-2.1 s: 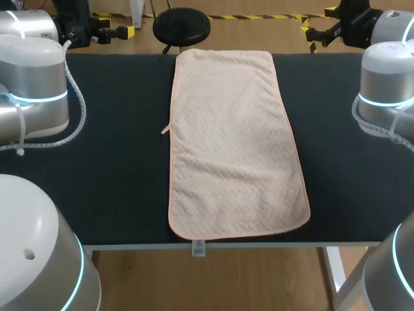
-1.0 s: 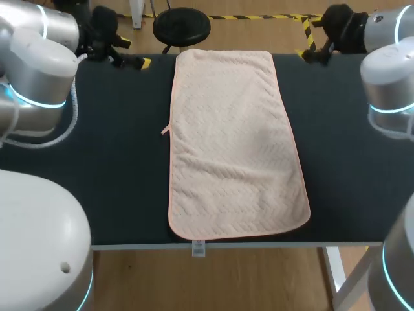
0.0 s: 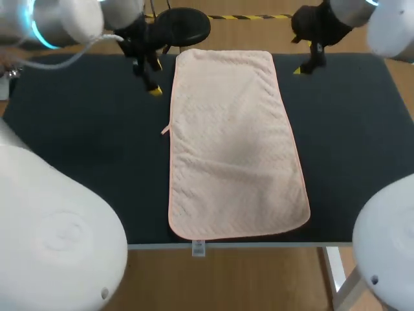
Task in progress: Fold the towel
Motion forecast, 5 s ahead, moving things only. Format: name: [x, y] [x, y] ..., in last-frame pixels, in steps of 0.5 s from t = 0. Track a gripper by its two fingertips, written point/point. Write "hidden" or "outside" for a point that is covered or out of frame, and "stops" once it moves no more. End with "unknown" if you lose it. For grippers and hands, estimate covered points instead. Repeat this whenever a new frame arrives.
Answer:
pink towel: [234, 146] [234, 146] [234, 146] [234, 146] [234, 146] [234, 146] [234, 146] [233, 143] [233, 140] [226, 111] [221, 40]
robot's left gripper: [160, 72]/[161, 93] [169, 93]/[168, 111] [179, 102]/[179, 122] [176, 107]/[178, 128] [178, 112]/[178, 133] [180, 114]/[180, 135] [181, 119]/[181, 132] [182, 125]/[182, 125] [175, 104]/[175, 104] [161, 48]/[161, 49] outside
robot's right gripper: [295, 75]/[292, 47] [292, 100]/[290, 76] [286, 116]/[283, 93] [283, 125]/[277, 104] [280, 128]/[275, 107] [279, 131]/[274, 112] [280, 130]/[276, 115] [279, 122]/[279, 121] [283, 100]/[283, 100] [285, 43]/[285, 42] outside

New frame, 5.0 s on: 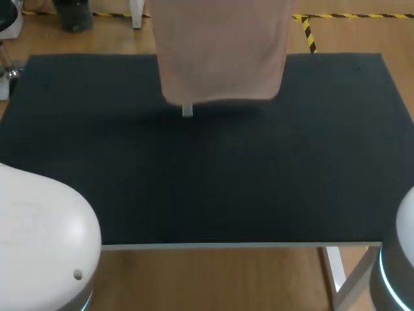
pink towel: [221, 40] [220, 52] [218, 72] [220, 97] [221, 120] [222, 141] [221, 143] stops
robot's left gripper: outside outside [148, 33]/[148, 33] [151, 70]/[151, 71] [155, 101]/[155, 102] [158, 122]/[158, 122] [163, 118]/[163, 118] [161, 115]/[161, 115] [157, 102]/[163, 112] [154, 78]/[158, 98] [152, 86]/[144, 107]
robot's right gripper: outside outside [289, 32]/[289, 31] [292, 62]/[291, 62] [293, 95]/[293, 94] [287, 116]/[286, 116] [279, 122]/[279, 121] [276, 117]/[276, 117] [278, 109]/[272, 93] [287, 98]/[280, 72] [286, 95]/[279, 68]

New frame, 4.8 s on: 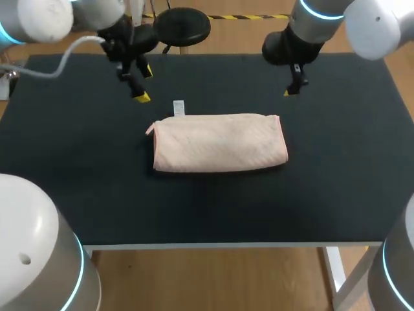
robot's left gripper: [151, 79]/[149, 100] [153, 90]/[144, 110] [156, 93]/[151, 115] stops
robot's right gripper: [286, 96]/[279, 69] [289, 96]/[281, 70] [295, 94]/[285, 69] [303, 84]/[300, 58] [302, 96]/[309, 75] [299, 94]/[313, 84] [287, 114]/[301, 117] [278, 133]/[290, 143] [271, 136]/[284, 145] [260, 137]/[272, 147] [257, 138]/[268, 146]

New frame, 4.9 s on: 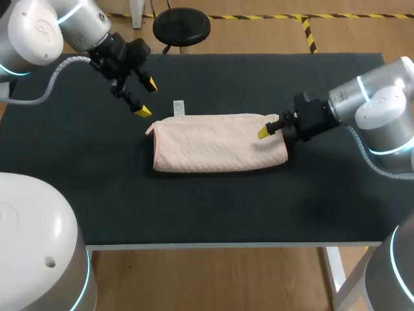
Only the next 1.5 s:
pink towel: [219, 143] [214, 141] [199, 140] [187, 139]
robot's right gripper: [257, 138]/[268, 147] [249, 128]/[251, 130] [204, 120]/[205, 120] [172, 127]/[173, 128]

